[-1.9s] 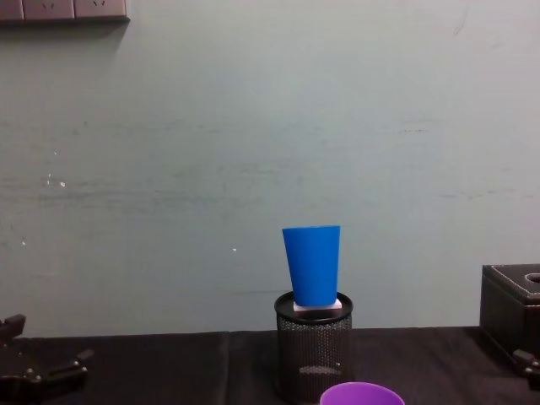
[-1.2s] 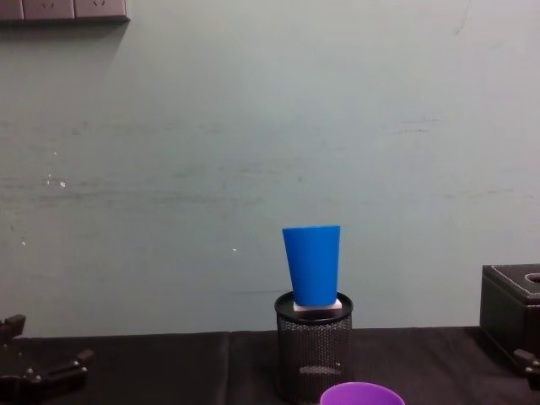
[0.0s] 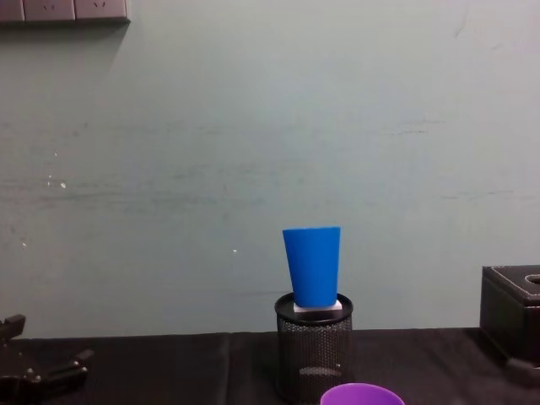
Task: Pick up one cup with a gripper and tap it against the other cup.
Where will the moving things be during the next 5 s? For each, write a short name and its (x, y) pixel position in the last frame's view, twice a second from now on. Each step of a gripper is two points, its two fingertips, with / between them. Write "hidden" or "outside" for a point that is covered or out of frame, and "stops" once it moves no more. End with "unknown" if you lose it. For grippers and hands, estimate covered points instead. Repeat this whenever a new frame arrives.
purple plastic cup: (362, 402) (362, 402) (362, 402) (362, 402) (361, 400) (360, 395) (358, 370) (357, 319) (355, 301) stops
right gripper: (509, 369)/(538, 337) (384, 403)/(435, 403) (345, 403)/(398, 403) (328, 403)/(375, 398) (323, 403)/(366, 387) (323, 399)/(363, 373) (323, 365)/(361, 335) (322, 298)/(359, 273) (320, 279)/(357, 256) stops

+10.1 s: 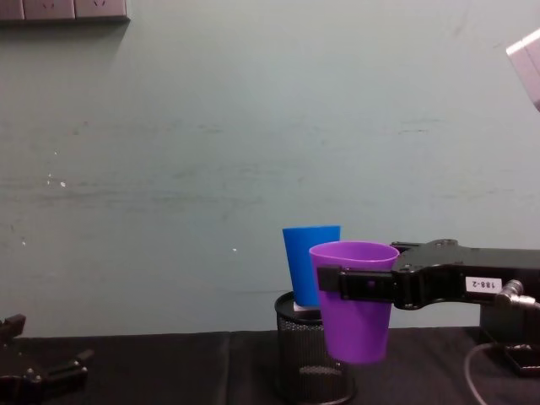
purple plastic cup: (354, 300) (354, 300) (354, 300) (354, 300) (354, 300) (345, 293) (329, 283) (315, 274) (310, 266) (309, 256) (306, 252)
right gripper: (320, 278)/(357, 256) (320, 278)/(357, 256) (320, 278)/(357, 256) (320, 278)/(357, 256) (320, 278)/(357, 256) (311, 270)/(348, 249) (297, 260)/(332, 243) (285, 251)/(319, 238) (281, 243)/(314, 233) (280, 234)/(312, 224) (278, 230)/(310, 222)

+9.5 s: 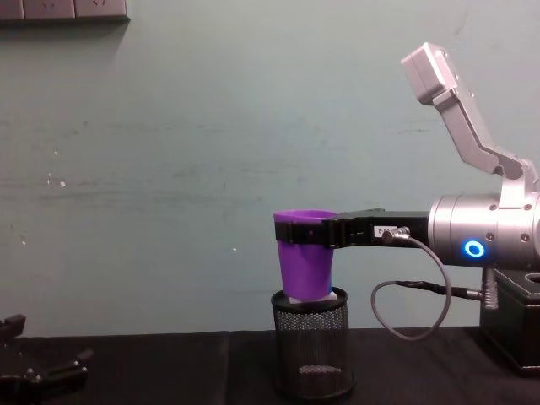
purple plastic cup: (305, 253) (304, 253) (304, 252) (300, 267) (324, 327) (358, 388) (365, 397) (369, 401) stops
right gripper: (277, 231)/(309, 223) (276, 230)/(308, 222) (275, 230)/(307, 221) (268, 246)/(303, 232) (289, 307)/(326, 279) (323, 395)/(359, 359) (331, 403)/(368, 379) (334, 403)/(373, 384) (331, 395)/(381, 366) (341, 343)/(395, 304) (372, 336)/(432, 302)

